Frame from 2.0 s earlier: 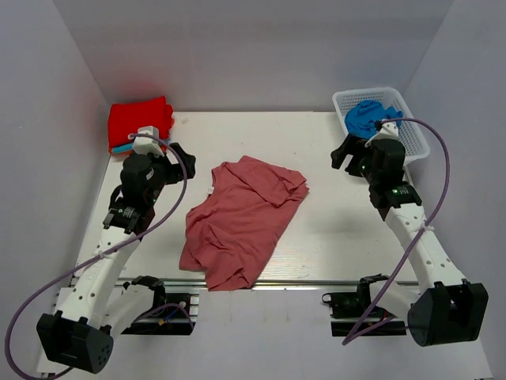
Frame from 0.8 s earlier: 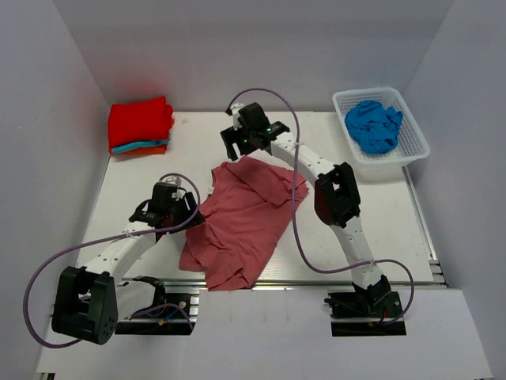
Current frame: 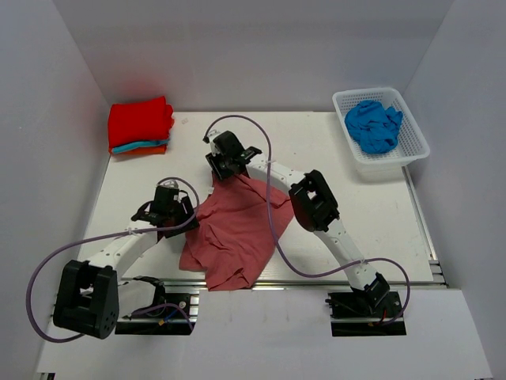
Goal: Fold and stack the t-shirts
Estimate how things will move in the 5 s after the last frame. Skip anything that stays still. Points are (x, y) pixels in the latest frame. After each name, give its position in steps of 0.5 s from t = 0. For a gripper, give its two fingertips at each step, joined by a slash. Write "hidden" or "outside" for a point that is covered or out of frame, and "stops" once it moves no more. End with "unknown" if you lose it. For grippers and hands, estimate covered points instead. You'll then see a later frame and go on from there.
dusty pink t-shirt: (240, 221) (239, 222) (229, 209) (218, 172) (228, 134) (242, 127) (257, 153) (256, 160) (256, 171) (258, 178) (258, 182)
robot's left gripper: (181, 230)/(198, 224) (194, 223)/(194, 223) (192, 188)/(192, 188) (184, 136)/(184, 136) (168, 87)/(168, 87) (145, 64)/(145, 64) (131, 76)/(131, 76) (144, 83)/(144, 83) (198, 92)/(198, 92) (214, 112)/(214, 112) (199, 114)/(220, 114)
robot's right gripper: (216, 176)/(221, 172) (213, 172)/(213, 172) (224, 137)/(224, 137) (274, 101)/(274, 101) (307, 61)/(307, 61) (343, 21)/(343, 21) (392, 38)/(392, 38) (374, 50)/(374, 50) (308, 74)/(308, 74) (303, 96)/(303, 96) (289, 111)/(309, 102)

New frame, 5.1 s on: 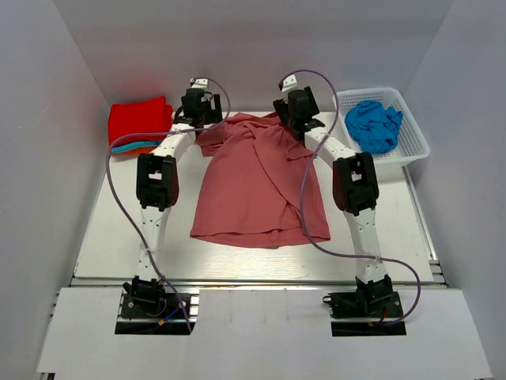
dusty pink t-shirt: (259, 183) (259, 182) (255, 190) (256, 205) (258, 213) (258, 213) (258, 213) (259, 213) (259, 212) (255, 208) (252, 204)
robot's left gripper: (198, 115)/(219, 115) (219, 134)/(240, 136) (221, 171)/(242, 172) (235, 226)/(254, 228) (249, 215)/(269, 221) (194, 214)/(220, 210) (172, 236)/(195, 228) (182, 231)/(193, 227) (190, 229)/(191, 229) (189, 223)/(190, 223) (174, 189)/(175, 189)
robot's right gripper: (289, 112)/(309, 104) (280, 161)/(302, 158) (286, 217)/(308, 217) (290, 154)/(310, 155) (286, 144)/(306, 140) (316, 192)/(340, 195) (314, 219)/(336, 222) (315, 229)/(336, 233) (323, 233)/(323, 233) (324, 204)/(324, 204) (329, 190)/(329, 190)

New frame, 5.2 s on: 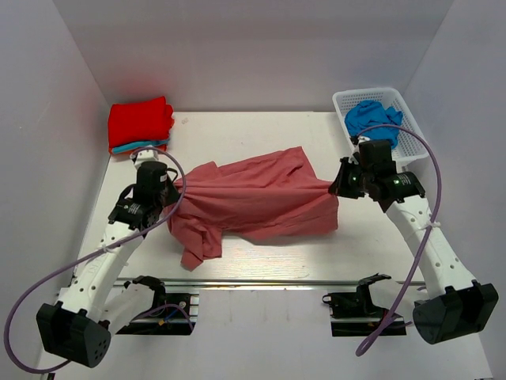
dusty pink t-shirt: (251, 203) (251, 199) (252, 193) (253, 184) stops
robot's left gripper: (174, 189)/(175, 188) (185, 176)/(186, 175) (201, 159)/(202, 159) (182, 164)/(206, 158) (171, 225)/(193, 217) (175, 229)/(192, 222) (187, 222)/(187, 222) stops
robot's right gripper: (330, 189)/(330, 189) (329, 184)/(329, 184) (326, 172)/(326, 172) (318, 171)/(340, 175) (330, 193)/(353, 199) (329, 196)/(353, 203) (331, 196)/(354, 203) (325, 196)/(342, 200) (332, 198)/(335, 199) (334, 199)/(334, 199) (333, 195)/(333, 195)

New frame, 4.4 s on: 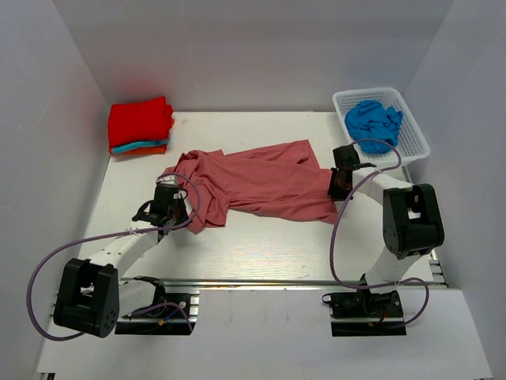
dusty pink t-shirt: (253, 184) (253, 184) (253, 184) (253, 183) (256, 176) (252, 161) (251, 138) (253, 148) (255, 178) (262, 193) (260, 200)
robot's left gripper: (187, 219)/(187, 219) (187, 219)/(187, 219) (177, 227)/(194, 221) (186, 223)/(194, 220) (195, 218)/(195, 218) (168, 136)/(168, 136) (111, 78)/(111, 78) (25, 55)/(25, 55) (30, 60)/(30, 60) (152, 99)/(152, 99) (181, 120)/(181, 120)
robot's right gripper: (334, 199)/(334, 199) (334, 196)/(334, 196) (332, 190)/(332, 190) (333, 189)/(333, 189) (334, 188)/(334, 188) (354, 140)/(354, 140) (414, 80)/(414, 80) (475, 67)/(475, 67) (503, 86)/(503, 86) (385, 116)/(385, 116) (361, 137)/(361, 137)

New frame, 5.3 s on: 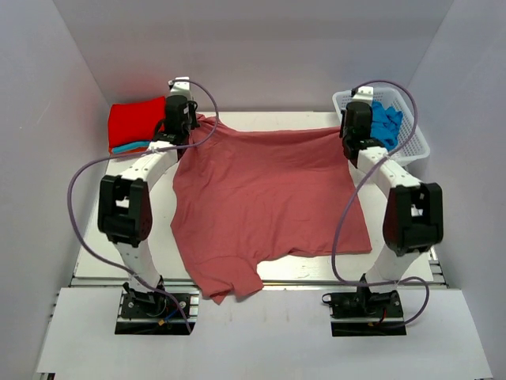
dusty pink t-shirt: (260, 198) (260, 195) (260, 201) (261, 208) (262, 215) stops
robot's left gripper: (189, 113)/(189, 113) (192, 110)/(192, 110) (185, 138)/(185, 138) (193, 188)/(193, 188) (197, 208)/(198, 207) (189, 214)/(210, 208) (190, 184)/(203, 178) (193, 188)/(202, 185) (197, 188)/(197, 188) (194, 186)/(194, 186) (193, 186)/(193, 186)
robot's right gripper: (353, 125)/(353, 125) (349, 118)/(349, 118) (353, 127)/(353, 127) (355, 156)/(355, 156) (357, 174)/(357, 174) (348, 180)/(371, 184) (262, 183)/(281, 175) (221, 196)/(234, 186) (219, 195)/(223, 193) (221, 200)/(228, 195) (228, 199)/(228, 199)

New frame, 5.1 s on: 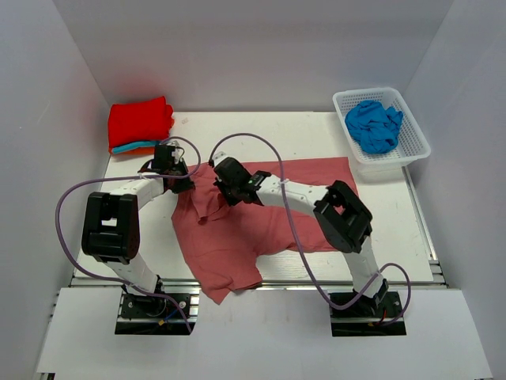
dusty pink t-shirt: (262, 215) (262, 215) (262, 215) (262, 215) (261, 215) (261, 215) (257, 213) (254, 202) (252, 191) stops
robot's left gripper: (194, 186)/(194, 186) (193, 188)/(193, 188) (188, 194)/(198, 190) (175, 179)/(197, 170) (198, 187)/(217, 179) (197, 184)/(215, 176) (193, 179)/(213, 171) (192, 169)/(212, 162) (194, 153)/(212, 146) (179, 173)/(201, 166) (187, 240)/(211, 233)
robot's right gripper: (228, 198)/(228, 198) (238, 198)/(238, 198) (247, 222)/(262, 211) (227, 191)/(234, 187) (237, 210)/(239, 210) (231, 211)/(248, 200) (276, 184)/(298, 181) (303, 176)/(325, 177) (301, 164)/(322, 164) (299, 160)/(321, 160) (320, 186)/(343, 194)

